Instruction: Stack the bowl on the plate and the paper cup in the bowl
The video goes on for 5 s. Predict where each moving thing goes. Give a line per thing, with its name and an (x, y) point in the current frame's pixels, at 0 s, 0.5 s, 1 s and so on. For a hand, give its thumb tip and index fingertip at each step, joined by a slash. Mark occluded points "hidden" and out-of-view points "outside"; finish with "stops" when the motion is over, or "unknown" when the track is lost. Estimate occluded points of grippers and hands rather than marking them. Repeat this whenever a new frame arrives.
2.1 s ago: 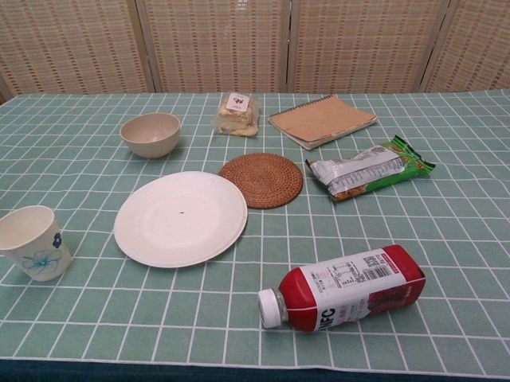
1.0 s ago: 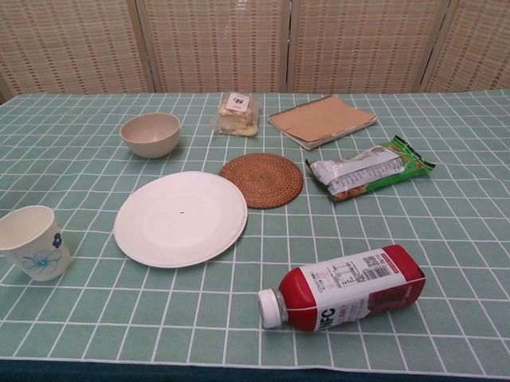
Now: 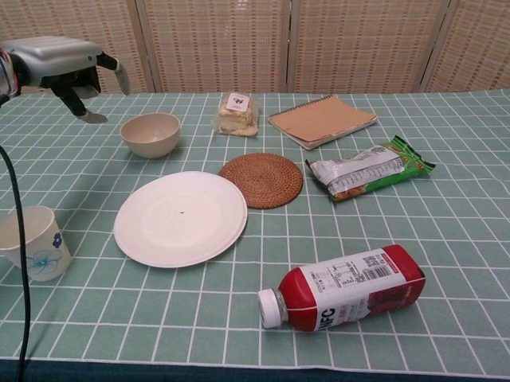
beige bowl: (151, 135) (151, 135) (151, 135) (151, 135) (159, 133) (169, 137) (185, 173) (181, 197) (178, 199) stops
five-fingered robot hand: (106, 120)/(127, 93) (134, 148)/(147, 131) (132, 152)/(139, 138) (139, 149)/(140, 142) (143, 146)/(143, 141) (143, 150)/(144, 145) (150, 185)/(152, 181) (145, 206)/(147, 202) (132, 203)/(168, 186) (93, 197)/(147, 160) (52, 213)/(125, 156)

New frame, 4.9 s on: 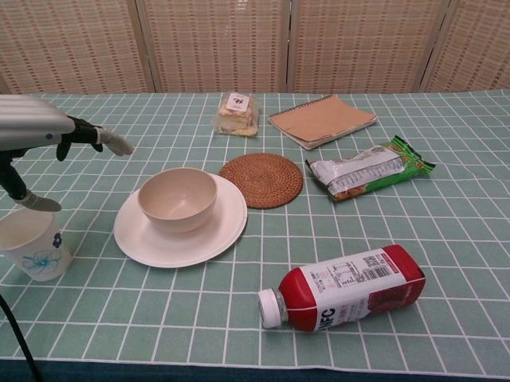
paper cup with blue flowers: (33, 243) (33, 243) (33, 243) (34, 242) (39, 233) (66, 194) (133, 165) (169, 178) (178, 191) stops
five-fingered robot hand: (60, 208)/(131, 152) (25, 235)/(108, 173) (8, 258)/(99, 196) (3, 266)/(86, 212) (20, 250)/(66, 221) (50, 209)/(89, 183) (119, 177)/(155, 153) (155, 184)/(192, 161) (148, 185)/(189, 154) (115, 166)/(165, 119) (37, 151)/(81, 94)

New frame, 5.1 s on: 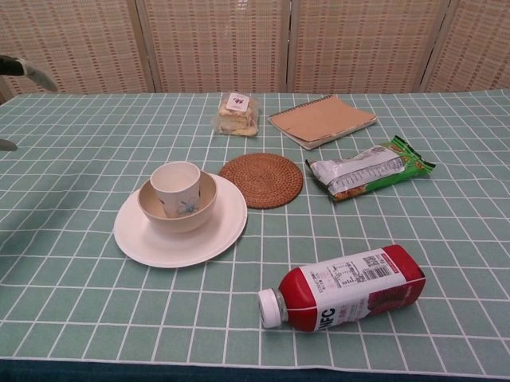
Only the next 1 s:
robot's left hand: (34, 102) outside outside

